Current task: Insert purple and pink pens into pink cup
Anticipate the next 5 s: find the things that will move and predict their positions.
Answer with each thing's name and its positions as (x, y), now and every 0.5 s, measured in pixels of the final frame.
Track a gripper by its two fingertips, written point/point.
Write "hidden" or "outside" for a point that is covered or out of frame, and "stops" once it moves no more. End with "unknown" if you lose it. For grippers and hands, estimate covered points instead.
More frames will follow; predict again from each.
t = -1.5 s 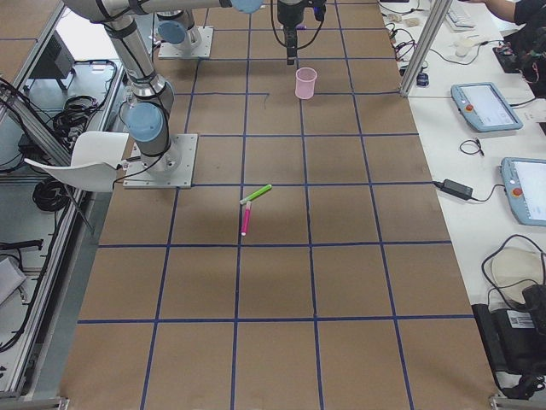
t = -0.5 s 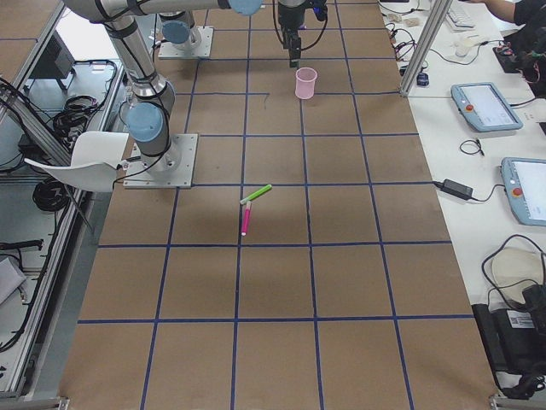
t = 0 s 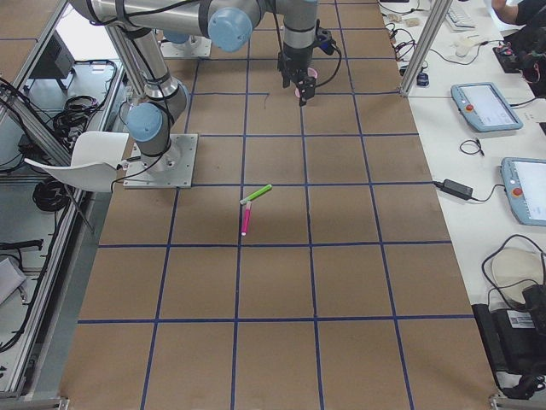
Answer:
robot's left gripper: outside outside outside outside outside outside/(293, 2) (299, 8)/(296, 18) (300, 14)/(295, 24) (300, 18)/(297, 28) (302, 21)/(300, 30) (302, 23)/(301, 30)
robot's right gripper: (287, 85)/(302, 102) (266, 153)/(288, 169) (252, 205)/(273, 213) (239, 222)/(260, 226) (233, 221)/(253, 221) (236, 223)/(252, 223) (237, 227)/(254, 226) (238, 228)/(253, 228) (243, 227)/(247, 227) (243, 227)/(247, 227) (254, 235)/(259, 235)

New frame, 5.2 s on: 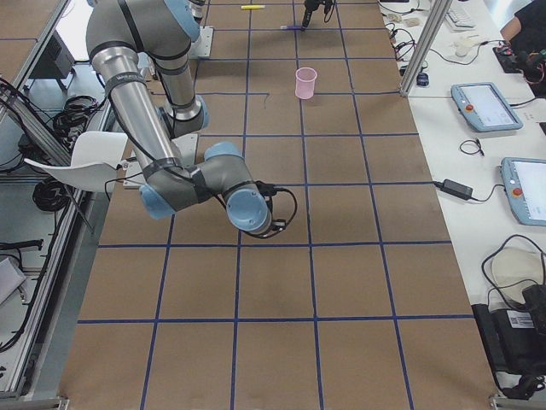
pink pen: hidden hidden (293, 97) (303, 66) (305, 63) (305, 72) (305, 81) stops
purple pen: (293, 27) hidden hidden hidden hidden hidden hidden hidden hidden hidden (311, 67)
robot's left gripper: (302, 24)/(301, 30) (302, 27)/(301, 30) (303, 25)/(302, 27) (306, 18)/(306, 20) (308, 12)/(307, 14) (309, 8)/(308, 10) (309, 5)/(309, 7) (314, 5)/(314, 7) (330, 16)/(331, 18) (329, 35)/(330, 36) (326, 49)/(328, 50)
robot's right gripper: (263, 229)/(268, 229) (280, 161)/(285, 161) (291, 93)/(295, 94) (300, 64)/(304, 65) (307, 60)/(311, 60) (305, 65)/(309, 65) (300, 65)/(315, 65) (311, 51)/(334, 54) (312, 42)/(328, 54) (310, 49)/(318, 64) (315, 50)/(322, 65)

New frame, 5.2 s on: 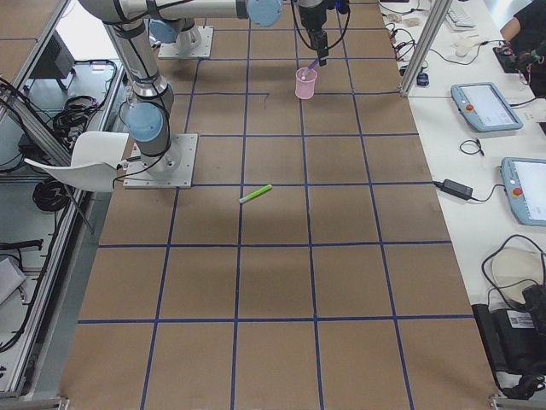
robot's left gripper: (324, 53)/(326, 54) (324, 51)/(325, 52) (324, 50)/(325, 51) (323, 51)/(324, 52) (322, 53)/(323, 55) (321, 56)/(323, 58) (319, 51)/(326, 58) (317, 29)/(323, 36) outside/(301, 1) outside outside
robot's right gripper: (315, 49)/(323, 65) (315, 48)/(323, 63) (315, 47)/(323, 62) (315, 46)/(323, 61) (317, 45)/(324, 61) (305, 48)/(305, 65) (301, 46)/(300, 63) stops

